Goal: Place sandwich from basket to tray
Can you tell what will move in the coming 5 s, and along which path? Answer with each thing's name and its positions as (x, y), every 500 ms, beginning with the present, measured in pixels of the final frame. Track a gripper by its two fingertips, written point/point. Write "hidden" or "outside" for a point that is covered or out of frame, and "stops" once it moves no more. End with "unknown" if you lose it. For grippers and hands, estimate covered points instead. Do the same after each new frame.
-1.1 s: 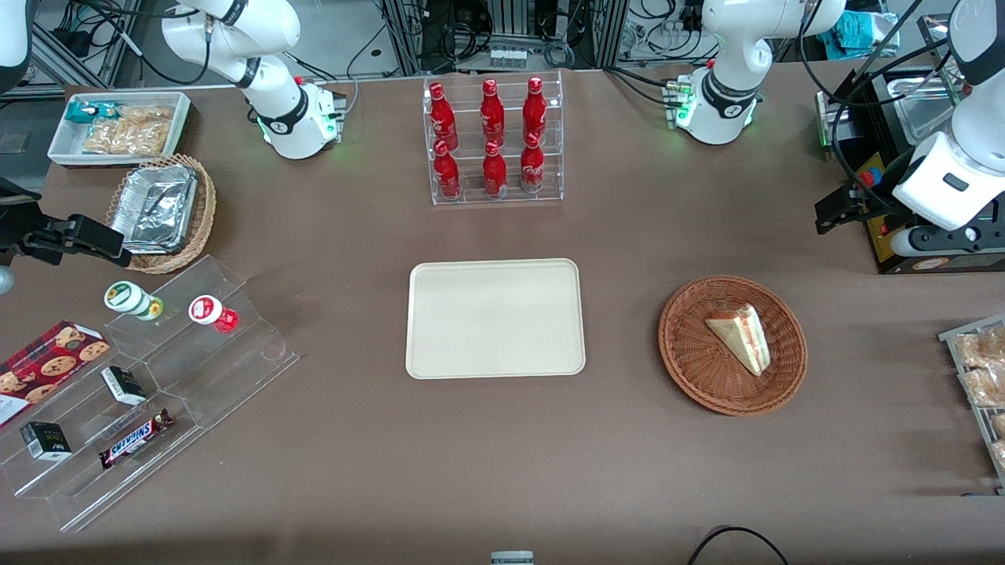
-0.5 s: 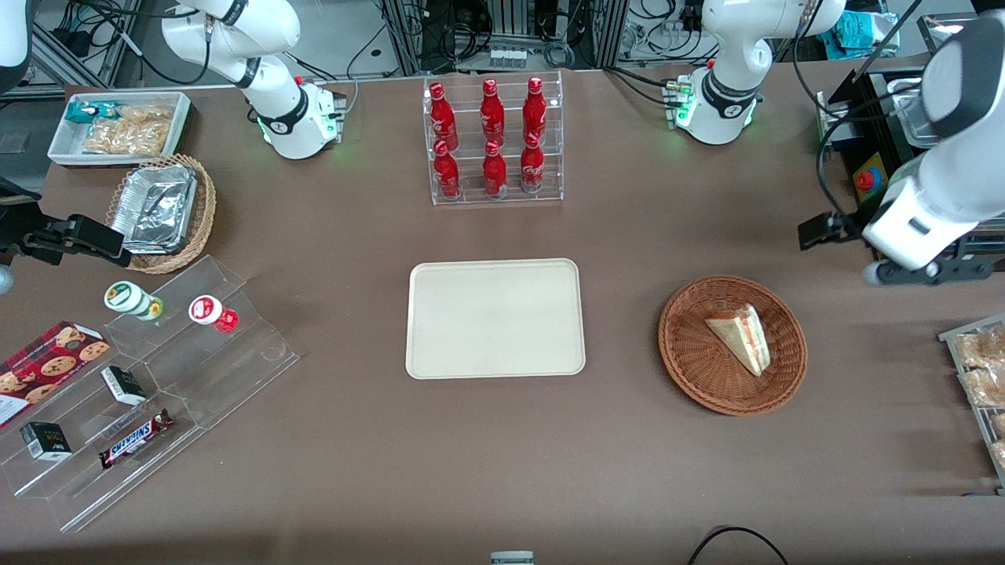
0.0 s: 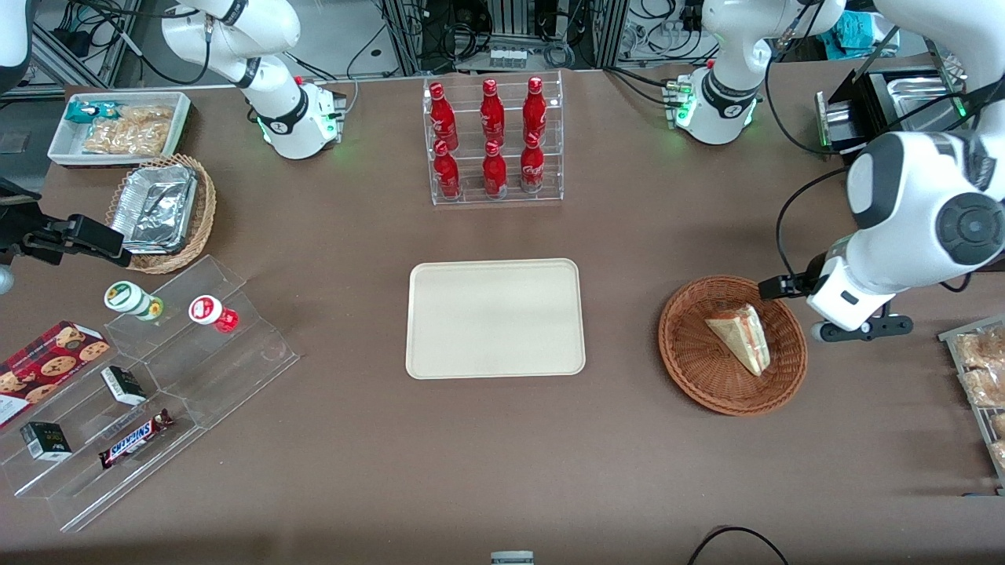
triangular sandwich: (743, 337) (743, 337) (743, 337) (743, 339) (740, 335) (712, 327) (625, 330) (544, 319) (501, 314) stops
gripper: (766, 295)/(817, 289) (746, 324)/(786, 305) (730, 332)/(760, 305) (726, 338)/(750, 315) (736, 324)/(746, 316) (708, 303)/(716, 300) (620, 308)/(628, 306) (539, 300)/(547, 299) (499, 295)/(507, 294) (489, 295)/(504, 294) (486, 291)/(531, 284)

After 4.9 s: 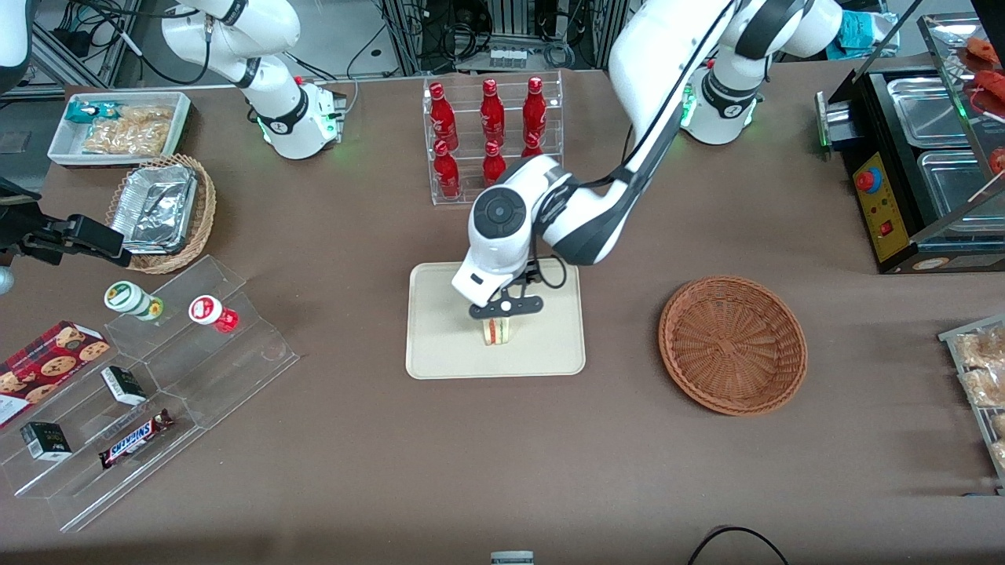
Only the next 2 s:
gripper: (480, 291)/(521, 286) (560, 297)/(607, 283) (662, 288)/(713, 280) (744, 250)/(799, 246) (780, 235)/(838, 229)

